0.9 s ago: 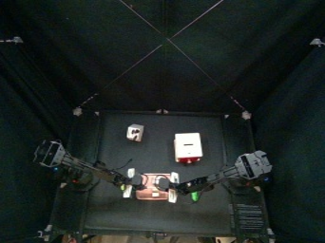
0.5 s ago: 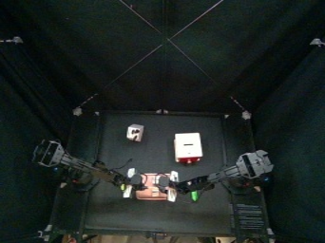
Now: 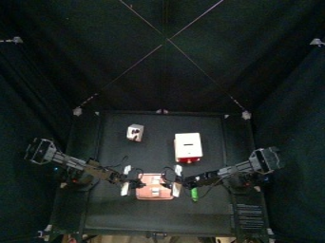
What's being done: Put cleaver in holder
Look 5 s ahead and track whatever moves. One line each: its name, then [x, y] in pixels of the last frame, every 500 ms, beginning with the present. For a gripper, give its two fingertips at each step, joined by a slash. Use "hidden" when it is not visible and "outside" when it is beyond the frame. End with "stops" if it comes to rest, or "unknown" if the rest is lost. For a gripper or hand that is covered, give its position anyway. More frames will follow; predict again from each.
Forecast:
white toy cleaver: [148, 186] [143, 181] [133, 167] [123, 149] [125, 137] [124, 137] [124, 137] [124, 137] [126, 137] [128, 136] [129, 135]
robot's left gripper: [143, 186]/[142, 190] [136, 180]/[136, 184] [123, 168]/[125, 171] [115, 150]/[118, 152] [118, 139]/[122, 141] [118, 138]/[122, 139] [119, 137]/[122, 139] [120, 138]/[124, 139] [121, 136]/[125, 137] [124, 134]/[128, 135] [125, 132]/[129, 134]
robot's right gripper: [161, 185]/[162, 176] [169, 181]/[170, 171] [173, 179]/[174, 170] [173, 176]/[174, 167] stops

